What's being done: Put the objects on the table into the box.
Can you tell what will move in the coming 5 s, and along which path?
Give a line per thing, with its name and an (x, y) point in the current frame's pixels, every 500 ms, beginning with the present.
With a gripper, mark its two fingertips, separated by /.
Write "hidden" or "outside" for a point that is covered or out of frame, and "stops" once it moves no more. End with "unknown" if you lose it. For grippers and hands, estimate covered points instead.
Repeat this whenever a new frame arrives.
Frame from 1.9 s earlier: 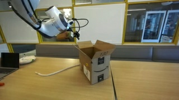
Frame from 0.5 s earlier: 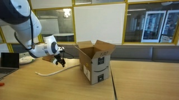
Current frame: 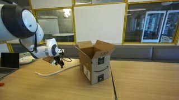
white rope: (58, 71) (58, 71) (58, 71) (58, 71) (58, 71) (59, 71) (60, 68) (61, 64) (64, 58) (70, 46) (76, 34)
gripper: (62, 68)/(57, 65) (62, 71)/(57, 68) (61, 73)/(57, 70) (62, 74)/(57, 72) (62, 73)/(58, 72) (61, 73)/(60, 72) (61, 72)/(61, 72) (61, 64)/(61, 63) (64, 50)/(63, 49) (68, 34)/(67, 34) (75, 22)/(74, 22)

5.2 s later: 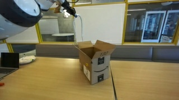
white rope: (78, 29) (84, 32) (90, 35) (95, 41) (95, 53) (94, 61) hidden hidden hidden hidden hidden
gripper: (77, 17)/(76, 17) (84, 13)/(83, 13) (90, 19)/(90, 19) (95, 30)/(95, 30) (96, 43)/(96, 43) (93, 53)/(92, 53) (94, 55)/(93, 55) (97, 56)/(93, 55) (95, 48)/(88, 47) (87, 38)/(78, 40) (81, 36)/(69, 39)

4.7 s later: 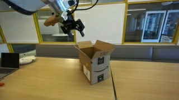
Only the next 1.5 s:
gripper: (83, 36)/(73, 38) (80, 39)/(65, 42) (77, 45)/(55, 47) (77, 47)/(54, 49)

